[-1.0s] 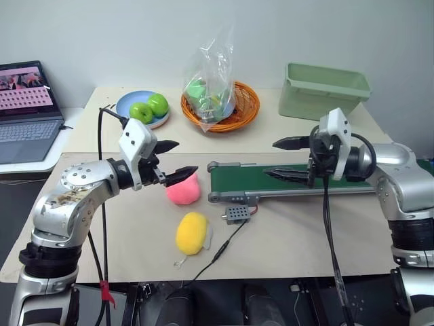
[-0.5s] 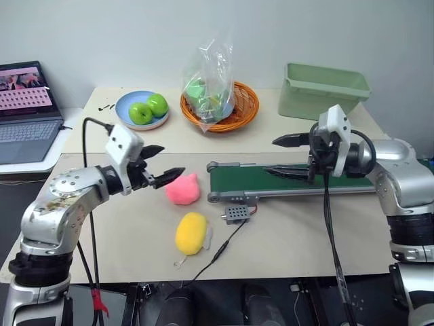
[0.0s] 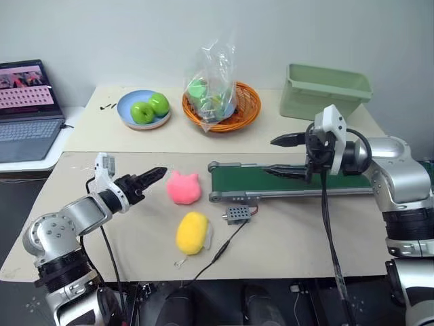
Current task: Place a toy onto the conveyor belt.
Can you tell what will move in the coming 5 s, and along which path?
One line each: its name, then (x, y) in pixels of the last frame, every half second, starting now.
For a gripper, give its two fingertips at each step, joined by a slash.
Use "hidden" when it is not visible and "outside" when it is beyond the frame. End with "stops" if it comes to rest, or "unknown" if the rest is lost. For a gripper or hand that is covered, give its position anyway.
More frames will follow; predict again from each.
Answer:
pink plush toy: (183, 188) (183, 188) (184, 188) (186, 186) (180, 147) (212, 130) (239, 158) (242, 170) (266, 177) (300, 176) (335, 175)
left gripper: (165, 172)/(167, 168) (159, 200)/(165, 183) (175, 201)/(181, 185) (180, 192)/(182, 186) (171, 156)/(174, 151) (203, 137)/(201, 132) (236, 157)/(234, 161) (239, 164)/(236, 169) (242, 147)/(243, 181) (216, 149)/(229, 177) (202, 149)/(218, 174)
right gripper: (270, 142)/(261, 168) (273, 143)/(265, 170) (283, 135)/(273, 164) (285, 135)/(275, 164) (288, 134)/(278, 162) (286, 131)/(276, 160) (292, 130)/(279, 160) (294, 132)/(280, 162) (294, 131)/(281, 160) (298, 125)/(284, 155) (291, 126)/(279, 156)

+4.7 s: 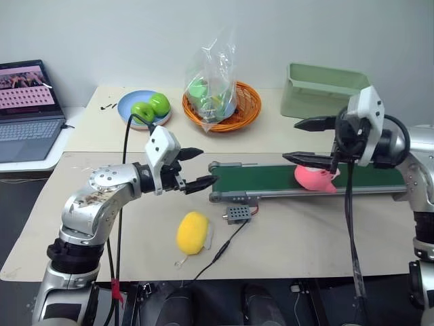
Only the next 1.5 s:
pink plush toy: (315, 176) (349, 175) (382, 174) (401, 174)
left gripper: (204, 151)/(219, 177) (201, 147)/(217, 172) (198, 142)/(216, 167) (197, 141)/(215, 165)
right gripper: (294, 126)/(281, 155) (289, 127)/(278, 156) (284, 128)/(274, 158) (282, 128)/(273, 158)

